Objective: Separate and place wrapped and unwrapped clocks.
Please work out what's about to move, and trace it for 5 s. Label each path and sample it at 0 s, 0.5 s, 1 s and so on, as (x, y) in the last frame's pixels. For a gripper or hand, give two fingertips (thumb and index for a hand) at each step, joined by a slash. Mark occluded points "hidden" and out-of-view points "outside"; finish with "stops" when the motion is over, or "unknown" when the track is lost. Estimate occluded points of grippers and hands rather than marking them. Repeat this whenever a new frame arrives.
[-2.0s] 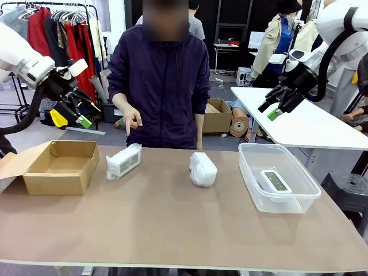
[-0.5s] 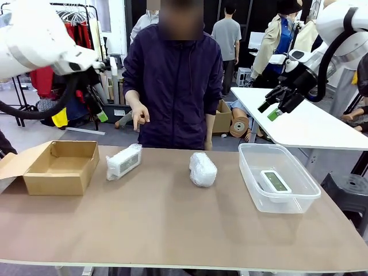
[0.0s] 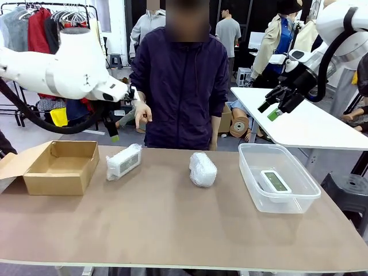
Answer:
rectangular bubble-wrapped clock: (124, 162) (124, 162) (124, 162) (124, 162) (124, 162) (124, 162) (124, 162) (121, 159) (120, 143) (117, 110) (119, 97)
hand on the left: (151, 121)/(137, 128) (153, 122)/(139, 129) (155, 122)/(141, 129) (156, 122)/(142, 130) (155, 123)/(142, 130) (154, 123)/(141, 131) (156, 124)/(145, 132) (144, 147)/(141, 151) stops
robot's left gripper: (115, 139)/(110, 124) (118, 146)/(112, 131) (117, 146)/(110, 131) (126, 152)/(114, 140) (133, 155)/(120, 144) (134, 161)/(121, 150) (131, 164)/(120, 154) (127, 162)/(120, 156) (125, 145)/(119, 138) (122, 112)/(116, 104) (124, 98)/(118, 91)

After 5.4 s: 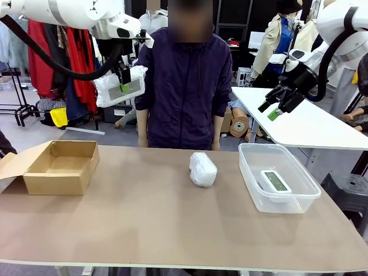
rectangular bubble-wrapped clock: (120, 87) (120, 88) (120, 89) (119, 91) (84, 97) (57, 112) (55, 113) (54, 124) (52, 136) (53, 147) (56, 155)
robot's left gripper: (126, 90)/(121, 83) (126, 92)/(121, 85) (126, 92)/(121, 85) (124, 94)/(118, 88) (93, 100)/(85, 93) (66, 114)/(57, 107) (63, 115)/(53, 108) (63, 117)/(53, 110) (62, 134)/(50, 128) (62, 147)/(49, 142) (64, 152)/(52, 147)

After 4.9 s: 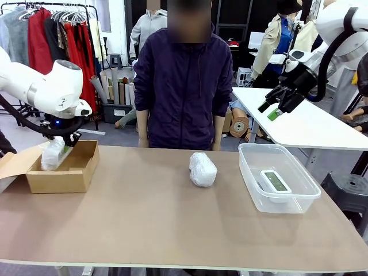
rectangular bubble-wrapped clock: (56, 155) (53, 157) (53, 159) (54, 162) (57, 164) (62, 165) (67, 166) stops
robot's left gripper: (65, 151)/(53, 147) (60, 155)/(48, 151) (61, 158)/(49, 153) (62, 163)/(50, 158) (66, 161)/(46, 153) (70, 145)/(47, 137) (72, 137)/(49, 129) (72, 137)/(49, 130) (72, 137)/(49, 130) (79, 137)/(57, 129) (101, 131)/(84, 122)

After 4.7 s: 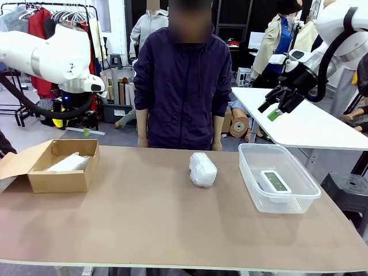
hand on the left: (147, 148)/(143, 153) (147, 148)/(144, 153) (147, 147)/(143, 153) (147, 147)/(143, 152) (147, 147)/(144, 152) (147, 147)/(143, 152) (143, 146)/(140, 151) (137, 146)/(133, 151) (132, 146)/(129, 151) (133, 146)/(129, 151) (137, 146)/(134, 151)
hand on the right: (213, 150)/(216, 155) (213, 150)/(216, 155) (213, 150)/(215, 155) (212, 150)/(214, 155) (212, 150)/(214, 155) (211, 150)/(214, 155) (208, 150)/(210, 155) (199, 133)/(205, 140) (192, 124)/(202, 135) (191, 125)/(202, 140) (192, 124)/(201, 138)
robot's left gripper: (87, 134)/(67, 125) (105, 126)/(92, 119) (97, 112)/(95, 111) (100, 99)/(102, 93) (103, 108)/(105, 99) (101, 116)/(106, 105) stops

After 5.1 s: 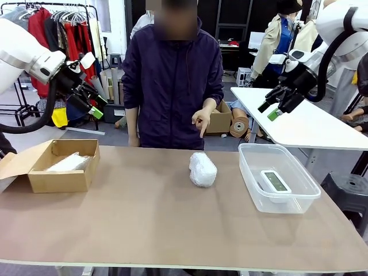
hand on the left: (139, 145)/(135, 151) (141, 145)/(138, 150) (141, 145)/(138, 150) (141, 145)/(137, 150) (141, 145)/(137, 150) (141, 145)/(138, 150) (142, 145)/(139, 150) (145, 145)/(141, 150) (147, 145)/(143, 151) stops
robot's left gripper: (102, 116)/(106, 105) (102, 116)/(106, 105) (102, 116)/(107, 105) (131, 112)/(130, 104) (160, 112)/(152, 106) (170, 125)/(161, 117) (171, 124)/(162, 116) (184, 120)/(171, 115) (210, 124)/(190, 121) (207, 141)/(187, 133) (202, 149)/(182, 142)

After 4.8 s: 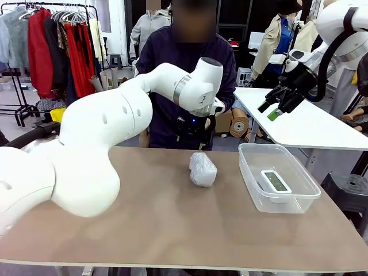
rounded bubble-wrapped clock: (203, 170) (203, 170) (203, 170) (203, 170) (203, 170) (203, 170) (203, 170) (203, 170) (203, 165) (201, 152) (201, 139)
hand on the right: (197, 124)/(203, 137) outside outside outside outside outside outside (217, 146)/(220, 152) outside outside outside
robot's left gripper: (200, 148)/(181, 140) (202, 149)/(182, 142) (206, 152)/(185, 147) (209, 157)/(188, 157) (216, 158)/(196, 161) (214, 161)/(194, 164) (212, 166)/(192, 169) (211, 167)/(193, 169) (207, 163)/(196, 165) (208, 150)/(196, 150) (212, 139)/(199, 136)

